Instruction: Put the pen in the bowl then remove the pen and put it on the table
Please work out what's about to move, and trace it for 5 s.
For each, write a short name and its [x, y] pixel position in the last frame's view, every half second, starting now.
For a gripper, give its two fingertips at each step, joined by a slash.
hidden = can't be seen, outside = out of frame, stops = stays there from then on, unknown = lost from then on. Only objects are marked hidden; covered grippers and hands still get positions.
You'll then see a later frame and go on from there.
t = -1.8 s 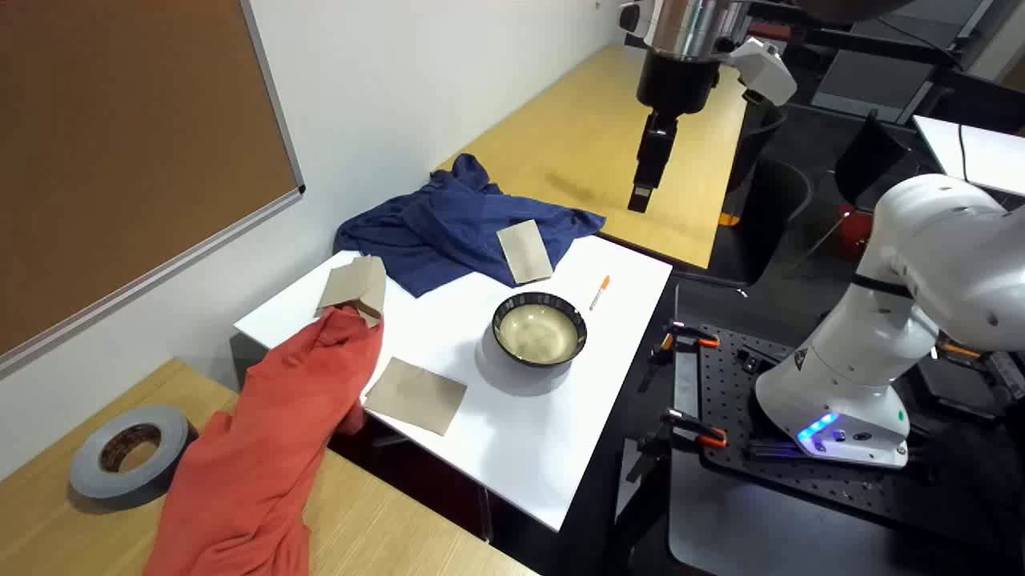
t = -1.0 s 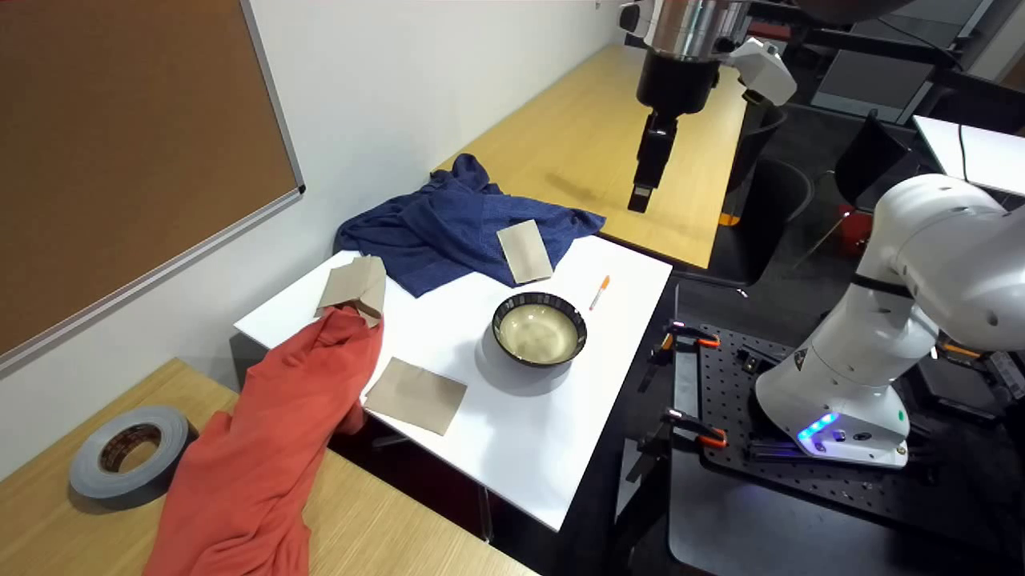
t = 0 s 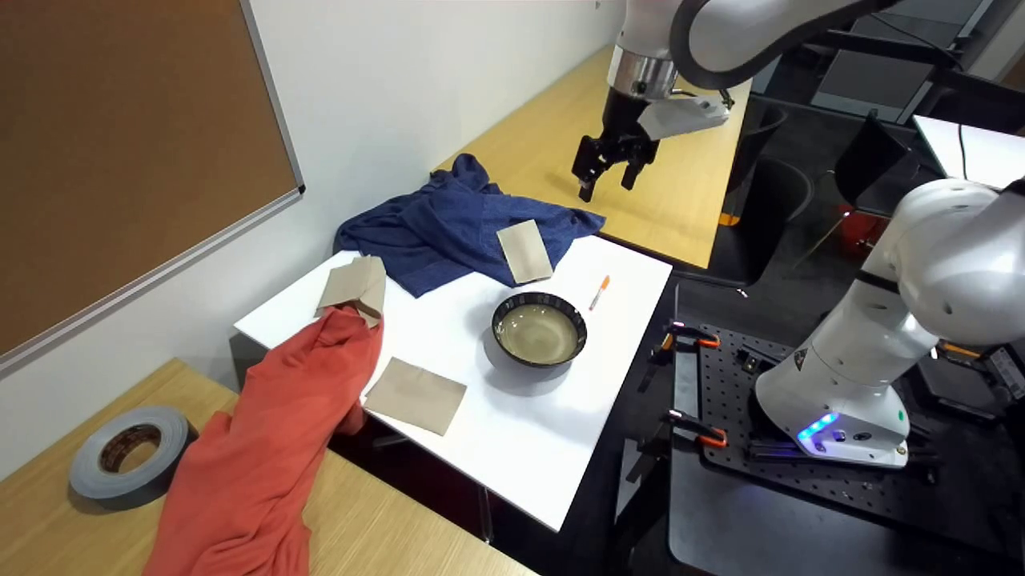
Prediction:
gripper: [623, 186]/[585, 197] [628, 215]/[586, 217] [634, 234]/[592, 230] [635, 235]/[593, 231] [639, 244]/[599, 239] [627, 258]/[590, 252] [622, 272]/[586, 266] [620, 280]/[586, 273] [619, 284]/[585, 277] [612, 287]/[590, 283] [600, 284]/[595, 282]

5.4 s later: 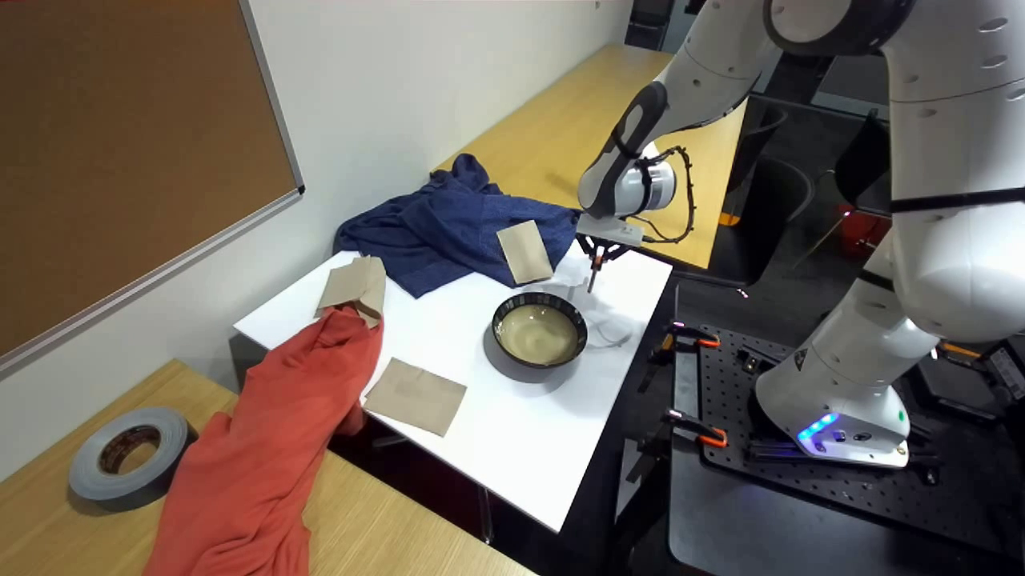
orange-capped pen: [594, 274] [592, 271] [585, 289] [573, 309] [562, 325] [551, 340] stops
gripper: [600, 267]/[595, 266] [594, 255]/[589, 254] [577, 272]/[572, 273] [559, 290]/[553, 293] [565, 285]/[541, 299] [571, 279]/[540, 298] [574, 287]/[544, 307] [571, 289]/[542, 309] [566, 313]/[536, 333] [563, 319]/[534, 339] [561, 328]/[536, 346]

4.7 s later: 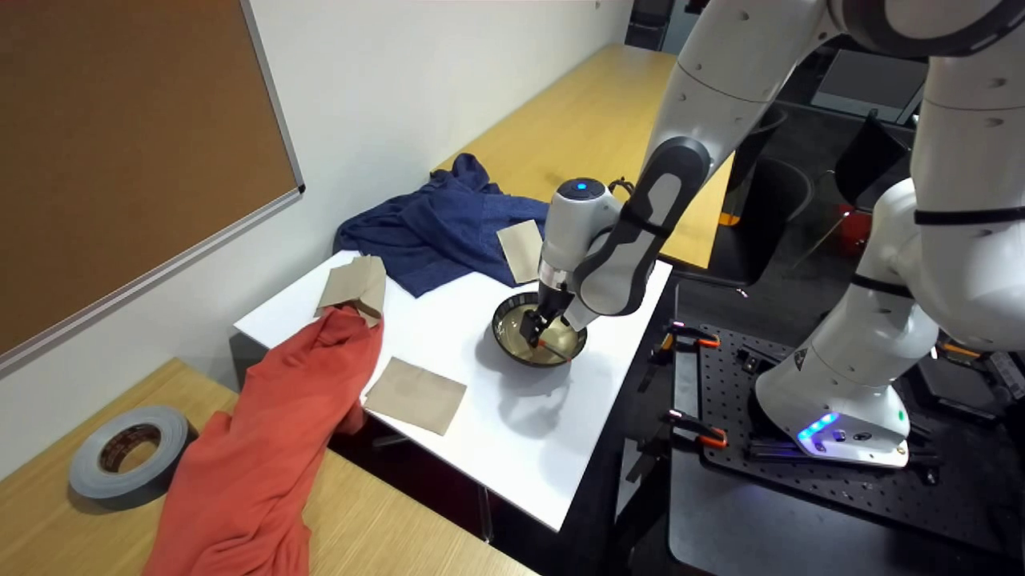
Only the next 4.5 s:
orange-capped pen: [546, 347] [547, 345] [548, 341] [546, 321] [555, 303] [565, 285] [575, 267] [579, 275] [583, 282] [586, 290]
gripper: [563, 322]/[534, 343] [557, 333]/[539, 346] [549, 338]/[545, 341] [546, 316]/[541, 318] [558, 267]/[553, 268] [579, 248]/[574, 248] [579, 263]/[573, 263] [580, 272]/[572, 272] [586, 264]/[558, 263] [592, 251]/[557, 248]

